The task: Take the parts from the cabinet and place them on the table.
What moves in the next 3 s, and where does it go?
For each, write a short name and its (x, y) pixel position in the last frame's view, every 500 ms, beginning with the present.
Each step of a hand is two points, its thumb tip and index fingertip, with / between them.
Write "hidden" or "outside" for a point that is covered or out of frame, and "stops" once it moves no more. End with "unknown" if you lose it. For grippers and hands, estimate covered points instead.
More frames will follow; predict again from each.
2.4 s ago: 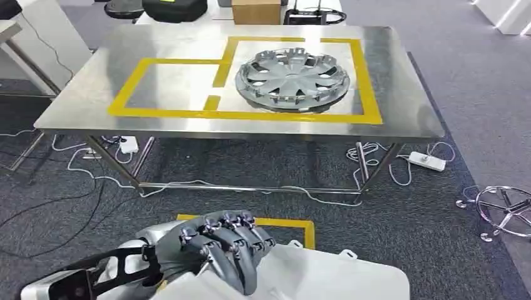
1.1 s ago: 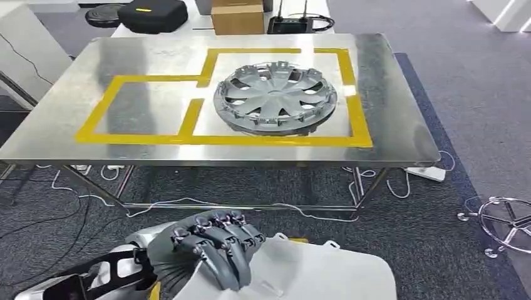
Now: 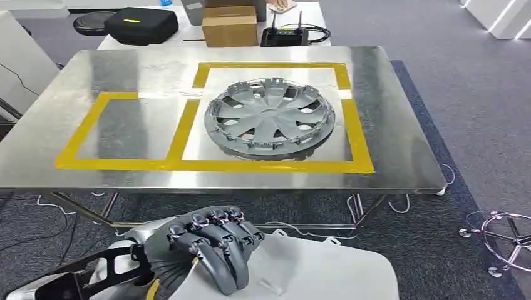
white plastic panel: (284, 288) (286, 288) (292, 270) (265, 172) (182, 129) (143, 136) (119, 153)
left robot hand: (227, 276)/(230, 293) (228, 275)/(232, 291) (226, 259)/(234, 268) (227, 183)/(233, 177) (168, 145)/(171, 133) (142, 151)/(144, 138) (127, 165)/(130, 150)

